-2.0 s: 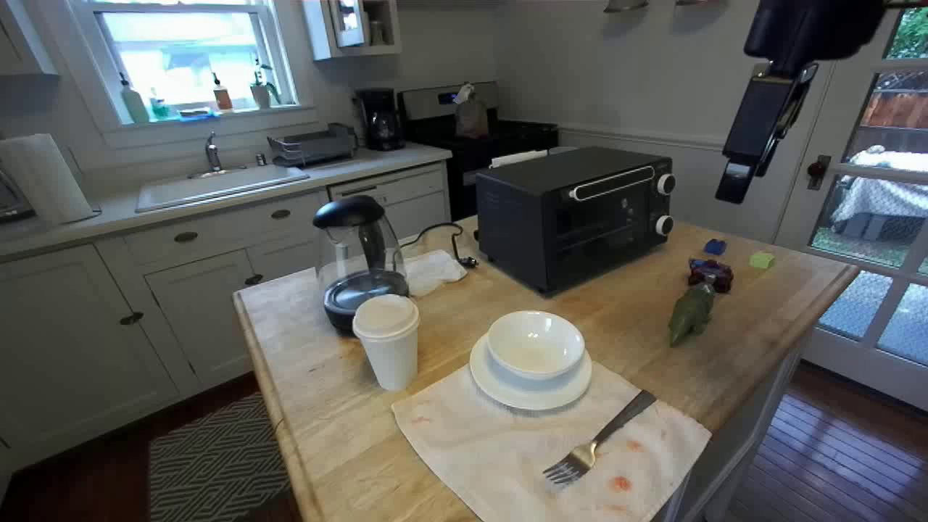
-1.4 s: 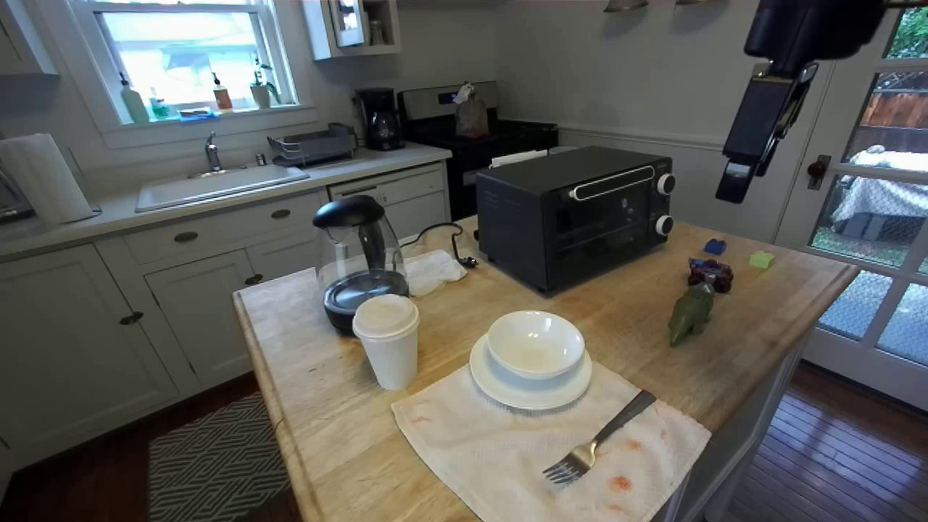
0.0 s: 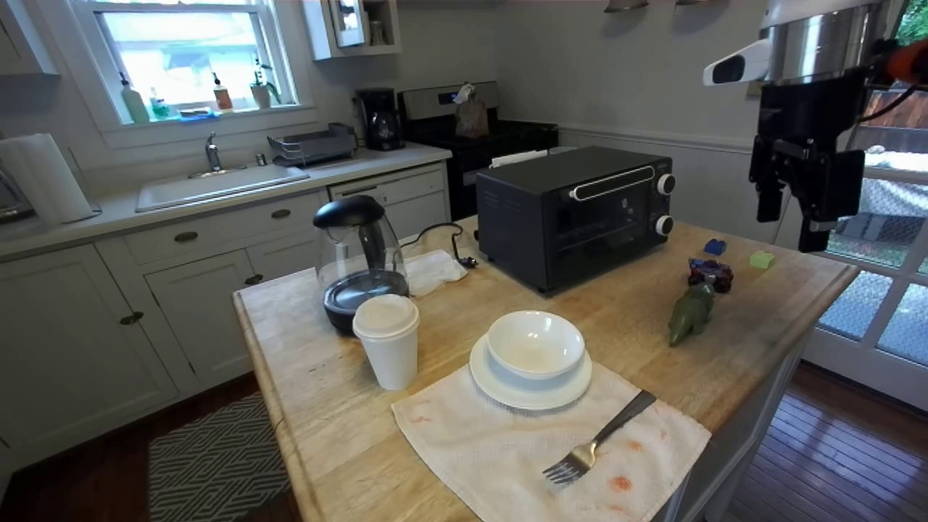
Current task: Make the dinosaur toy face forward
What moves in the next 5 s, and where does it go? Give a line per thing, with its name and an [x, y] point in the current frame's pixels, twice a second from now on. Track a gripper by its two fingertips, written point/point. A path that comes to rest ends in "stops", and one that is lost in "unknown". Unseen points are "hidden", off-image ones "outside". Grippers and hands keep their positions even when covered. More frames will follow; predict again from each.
gripper: [769, 220]/[809, 248] [771, 224]/[808, 251] [784, 250]/[830, 274] [747, 249]/[785, 277] [729, 259]/[760, 288] [715, 273]/[742, 302] [707, 274]/[736, 304] [703, 285]/[737, 314] [698, 283]/[733, 312] [685, 292]/[719, 321] [678, 299]/[705, 325]

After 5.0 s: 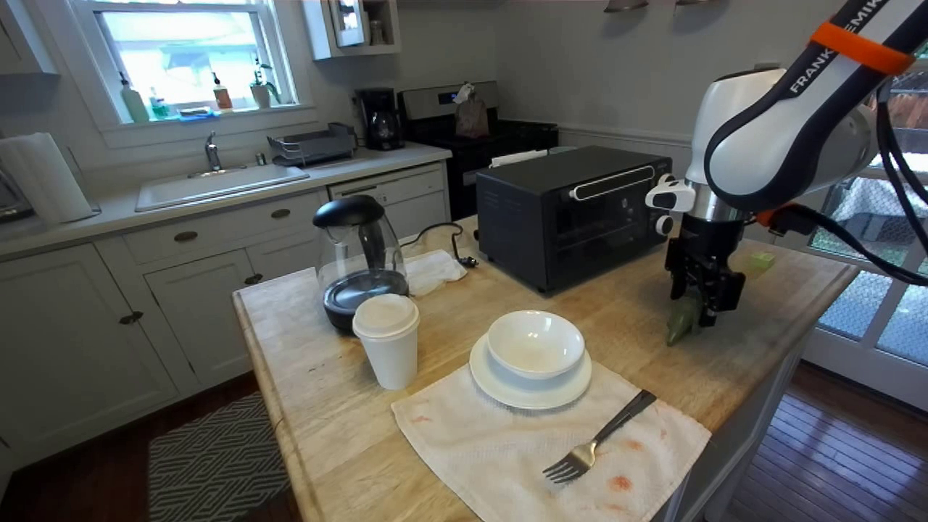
gripper: [678, 299]/[705, 325] [678, 303]/[699, 324] [675, 307]/[689, 323] [667, 303]/[674, 317] [669, 305]/[666, 315] [675, 304]/[663, 310] [682, 301]/[663, 304] [687, 299]/[663, 299] [690, 303]/[665, 302] [697, 303]/[664, 301] [705, 296]/[663, 298]

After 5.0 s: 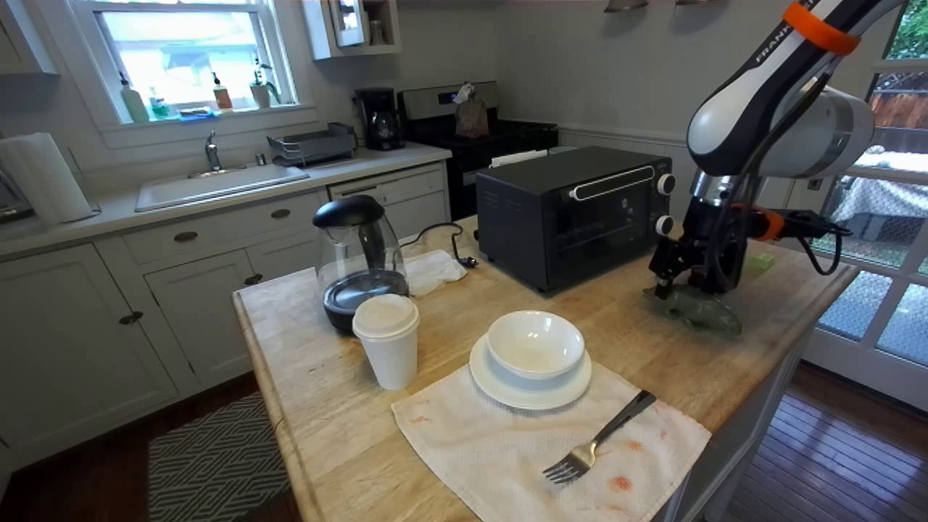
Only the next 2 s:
gripper: [705, 296]/[663, 298] [705, 278]/[671, 294] [717, 248]/[683, 266] [740, 226]/[704, 243] unknown

